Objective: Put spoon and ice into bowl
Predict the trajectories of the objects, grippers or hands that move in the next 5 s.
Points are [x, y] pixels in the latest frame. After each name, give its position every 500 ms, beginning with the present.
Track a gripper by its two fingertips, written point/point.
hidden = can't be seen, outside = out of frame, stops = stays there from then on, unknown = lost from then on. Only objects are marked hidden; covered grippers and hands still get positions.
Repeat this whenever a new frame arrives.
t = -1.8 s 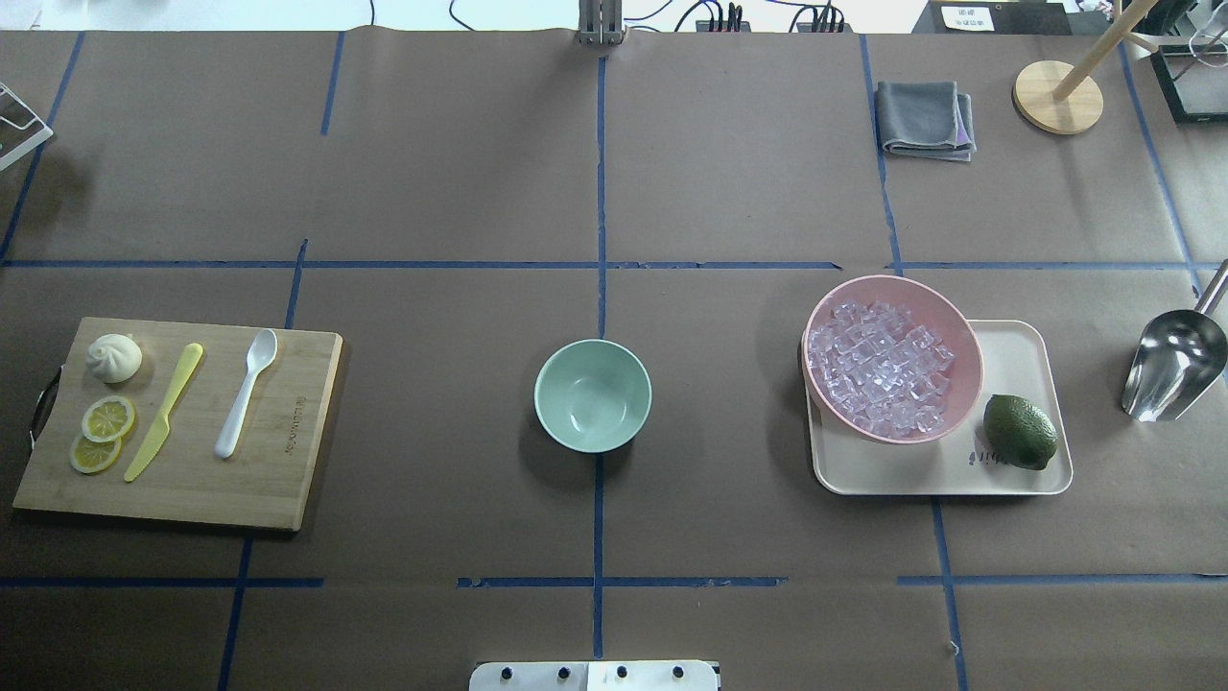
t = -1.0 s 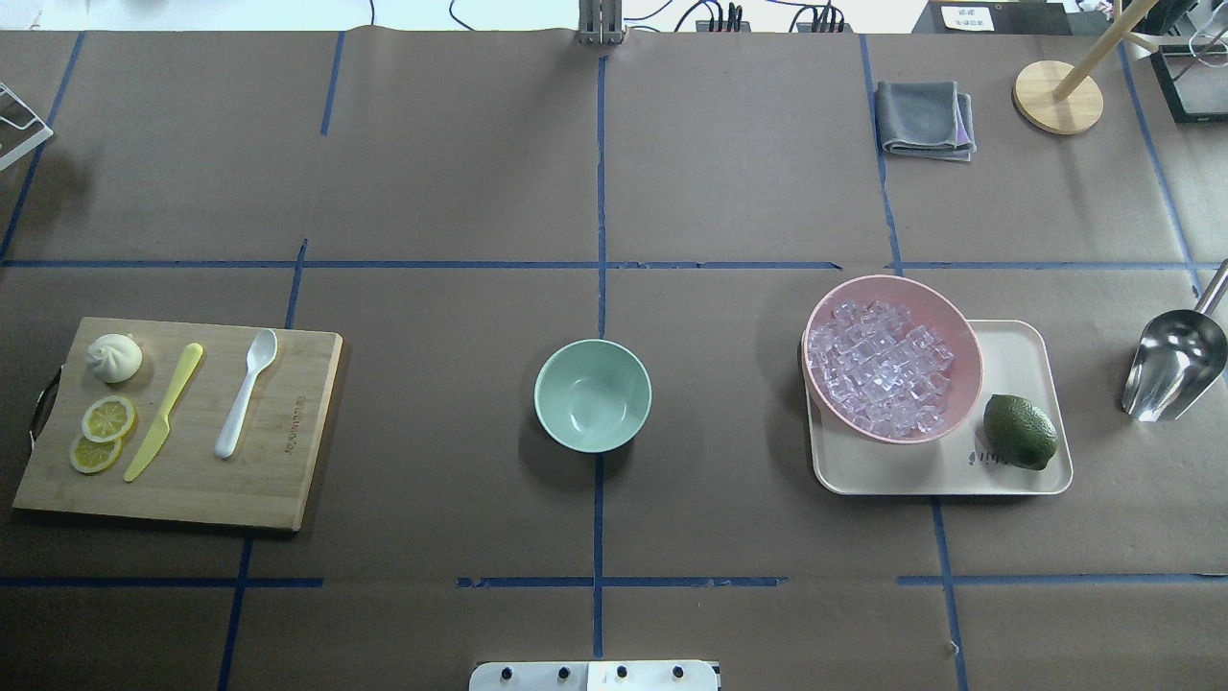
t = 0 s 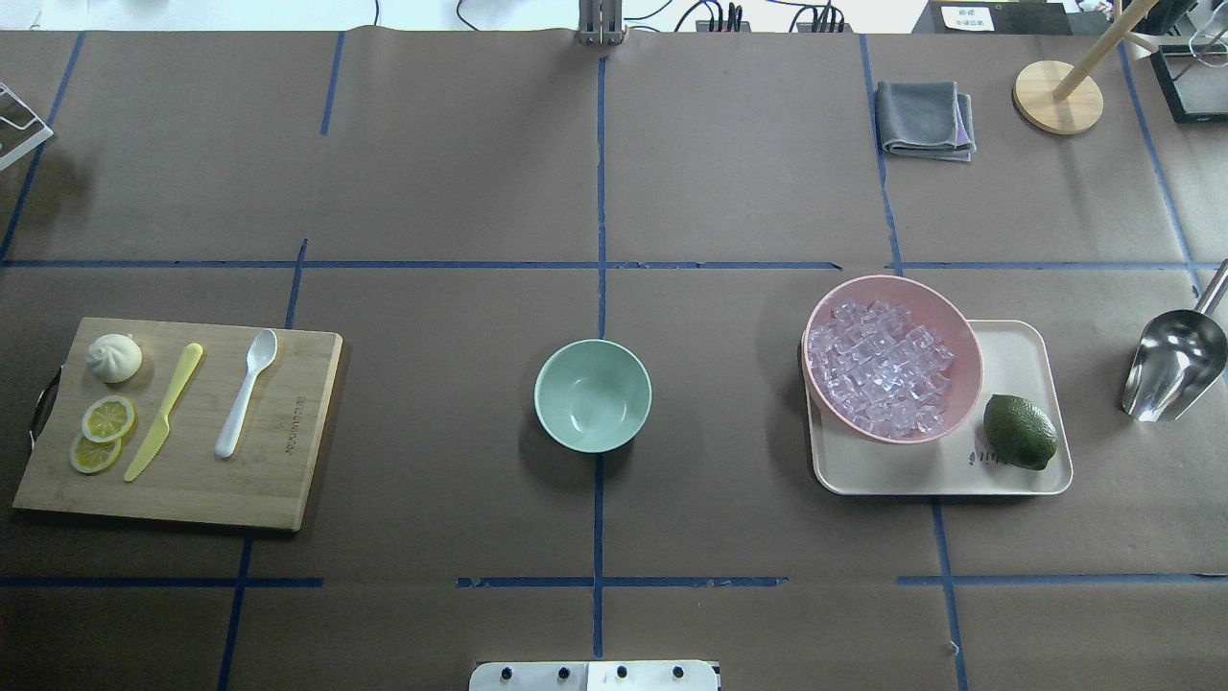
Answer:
robot's left gripper: outside outside outside outside outside [24, 310]/[85, 331] [165, 347]/[229, 369] [205, 363]/[269, 385] [210, 370]/[270, 392] [218, 376]/[267, 394] [230, 382]/[261, 394]
robot's right gripper: outside outside outside outside [1210, 291]/outside [1171, 295]/outside stops

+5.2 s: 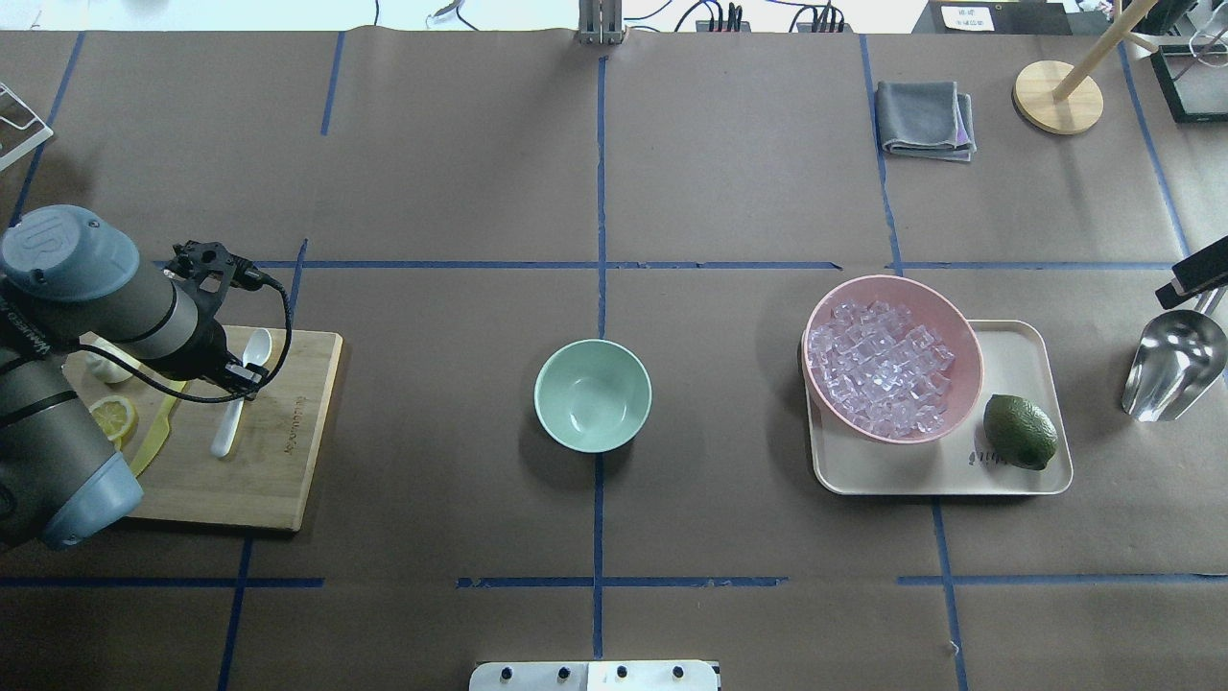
white plastic spoon: [242, 390] [250, 390] [336, 379] [468, 406] [549, 410] [576, 420] stops
robot's left gripper: [234, 385]/[260, 395] [250, 389]/[260, 393] [324, 377]/[335, 379] [465, 406]/[477, 406] [551, 409]/[564, 409] [570, 418]/[583, 417] [566, 416]/[601, 416] [566, 400]/[608, 399] [451, 357]/[498, 357] [319, 358]/[375, 361] [289, 361]/[351, 363]
robot's right gripper: [1165, 300]/outside [1165, 299]/outside [1164, 299]/outside [1165, 300]/outside [1165, 301]/outside [1163, 302]/outside [1161, 304]/outside [1148, 306]/[1218, 298] [1017, 298]/[1088, 299] [844, 300]/[917, 320] [851, 332]/[920, 358]

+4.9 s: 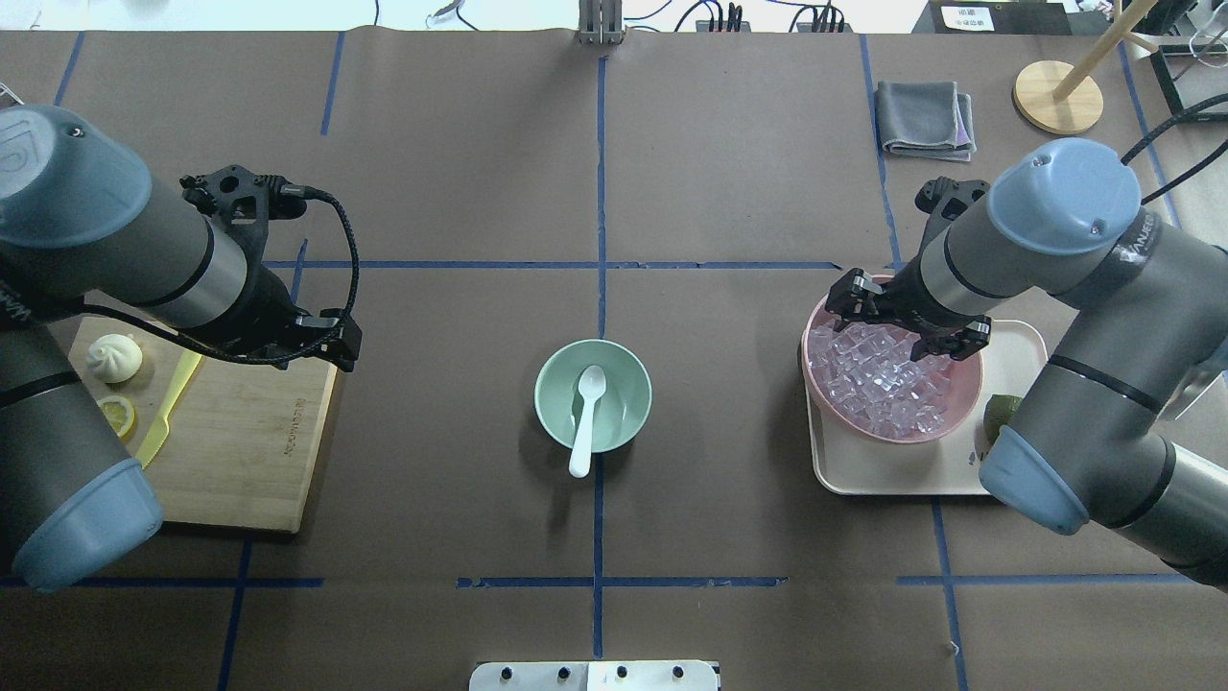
clear ice cube: [879, 382] [879, 382] [879, 382] [879, 382] [827, 380] [709, 399] [623, 413] [614, 414] [604, 415] stops
robot's left gripper: [290, 361]/[351, 363] [289, 361]/[351, 363] [288, 361]/[350, 363] [287, 360]/[350, 362] [286, 360]/[351, 362] [284, 360]/[349, 362] [278, 360]/[343, 361] [273, 361]/[339, 363] [241, 367]/[308, 369] [68, 352]/[139, 365] outside
robot's right gripper: [836, 323]/[906, 349] [863, 349]/[934, 375] [853, 368]/[919, 391] [870, 379]/[890, 386] [832, 364]/[853, 371] [682, 411]/[702, 417] [597, 409]/[617, 415] [583, 404]/[620, 415] [627, 331]/[699, 361] [872, 264]/[945, 294] [1145, 300]/[1222, 305]

